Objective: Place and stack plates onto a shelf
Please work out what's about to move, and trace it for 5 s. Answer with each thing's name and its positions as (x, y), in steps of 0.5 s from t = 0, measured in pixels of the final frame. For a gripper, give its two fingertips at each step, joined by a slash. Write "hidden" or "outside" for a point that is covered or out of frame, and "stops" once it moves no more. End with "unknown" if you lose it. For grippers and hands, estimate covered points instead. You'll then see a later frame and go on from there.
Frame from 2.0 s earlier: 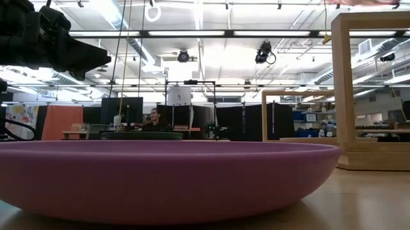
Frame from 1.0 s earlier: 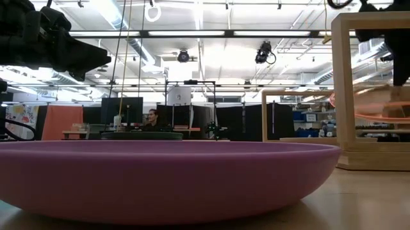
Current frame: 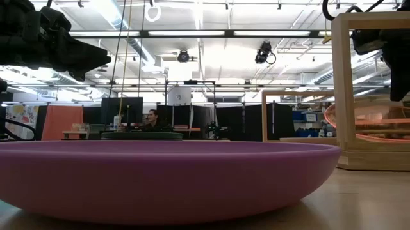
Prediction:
translucent orange plate: (380, 121) (381, 128) (380, 136) (380, 144) (379, 152) stops
robot's left gripper: (110, 60)/(106, 55) (110, 60)/(106, 55) (110, 60)/(106, 55) (110, 60)/(106, 55) (110, 62)/(105, 56) (123, 62)/(119, 56) (151, 82)/(151, 80) (150, 122)/(150, 123) (145, 139)/(145, 140) stops
robot's right gripper: (396, 102)/(396, 102) (395, 101)/(396, 102) (395, 100)/(397, 103) (395, 100)/(397, 103) (396, 100)/(398, 103) (398, 98)/(401, 102) (366, 93)/(370, 98) (355, 92)/(360, 97) stops

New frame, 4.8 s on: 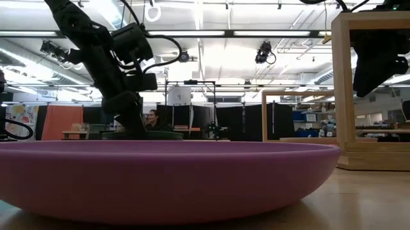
dark green plate: (142, 137) (143, 135) (149, 124) (168, 118) (179, 103) (189, 88) (198, 75) (200, 69) (202, 63) (205, 62) (213, 58)
robot's left gripper: (146, 139)/(146, 139) (149, 136)/(149, 136) (158, 114)/(158, 114) (176, 102)/(176, 101) (189, 85)/(188, 85) (190, 78)/(190, 79) (189, 79)/(189, 80) (189, 79)/(189, 80) (189, 78)/(188, 81) (191, 75)/(188, 82) (193, 76)/(189, 81)
robot's right gripper: (355, 92)/(359, 97) (353, 90)/(357, 96) (349, 87)/(354, 94) (327, 77)/(333, 85) (288, 55)/(296, 66) (249, 45)/(256, 57) (232, 66)/(239, 76) (223, 71)/(228, 80) (225, 75)/(226, 76) (226, 75)/(227, 77) (236, 68)/(237, 69)

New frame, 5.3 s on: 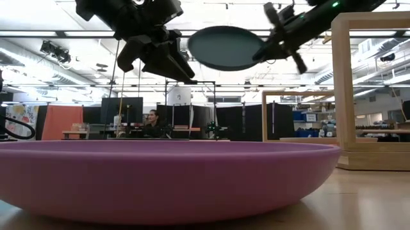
dark green plate: (227, 49) (276, 57) (327, 97) (330, 101) (332, 111) (332, 112) (330, 121) (329, 137) stops
robot's left gripper: (193, 76)/(188, 81) (193, 76)/(188, 80) (193, 76)/(188, 80) (193, 76)/(188, 80) (193, 76)/(188, 80) (193, 76)/(188, 80) (193, 76)/(188, 80) (193, 76)/(188, 80) (193, 76)/(188, 80) (192, 77)/(188, 74) (167, 75)/(160, 66)
robot's right gripper: (254, 58)/(255, 59) (305, 62)/(306, 63) (357, 90)/(359, 90) (360, 93)/(362, 94) (361, 102)/(363, 102) (359, 102)/(362, 102) (357, 101)/(364, 103) (353, 100)/(368, 104) stops

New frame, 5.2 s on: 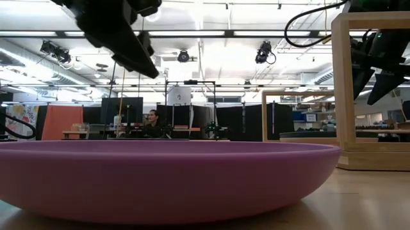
purple plate: (154, 180) (154, 180) (160, 182) (159, 181) (155, 179) (162, 164) (187, 131) (212, 98) (214, 99) stops
robot's left gripper: (154, 75)/(145, 65) (145, 118)/(139, 114) (142, 162)/(136, 162) (160, 126)/(158, 120) (146, 148)/(142, 145) (140, 161)/(138, 159) (168, 128)/(167, 128) (192, 87)/(193, 87) stops
robot's right gripper: (352, 100)/(369, 104) (351, 100)/(368, 104) (350, 99)/(368, 104) (350, 99)/(367, 103) (349, 99)/(366, 103) (348, 99)/(365, 103) (333, 91)/(349, 99) (291, 65)/(301, 78) (259, 70)/(268, 83) (245, 90)/(254, 100) (245, 97)/(249, 101)

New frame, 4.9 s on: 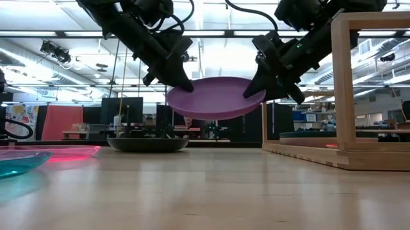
purple plate: (216, 98) (216, 103) (243, 97) (272, 89) (296, 97) (320, 106) (327, 115) (328, 123) (328, 131) (329, 134) (329, 134)
robot's right gripper: (244, 96)/(250, 102) (246, 98)/(248, 100) (258, 94)/(260, 95) (295, 83)/(296, 84) (337, 91)/(338, 92) (347, 96)/(349, 97) (346, 96)/(350, 97) (343, 94)/(354, 98) (341, 94)/(357, 100) (347, 102)/(364, 106) (348, 106)/(365, 108)

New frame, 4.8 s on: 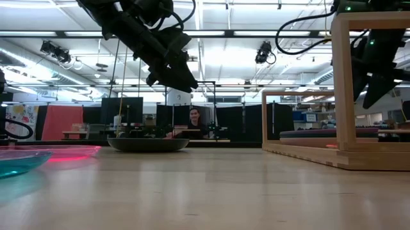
translucent teal plate: (3, 164) (3, 164) (3, 164) (3, 164) (3, 164) (4, 164) (6, 165) (21, 161) (89, 141) (157, 121) (211, 105)
robot's left gripper: (191, 91)/(196, 87) (194, 87)/(196, 81) (121, 109)/(109, 99) (68, 122)/(42, 115) (58, 157)/(31, 157) (53, 163)/(32, 163) (34, 163)/(29, 163) (33, 158)/(33, 158) (78, 117)/(78, 117) (165, 100)/(165, 100) (189, 97)/(189, 97)
robot's right gripper: (348, 105)/(365, 108) (348, 106)/(365, 108) (348, 106)/(365, 108) (348, 106)/(365, 108) (348, 106)/(365, 108) (348, 106)/(365, 108) (348, 106)/(365, 108) (347, 105)/(364, 108) (318, 89)/(333, 100) (287, 67)/(298, 84) (260, 71)/(270, 90)

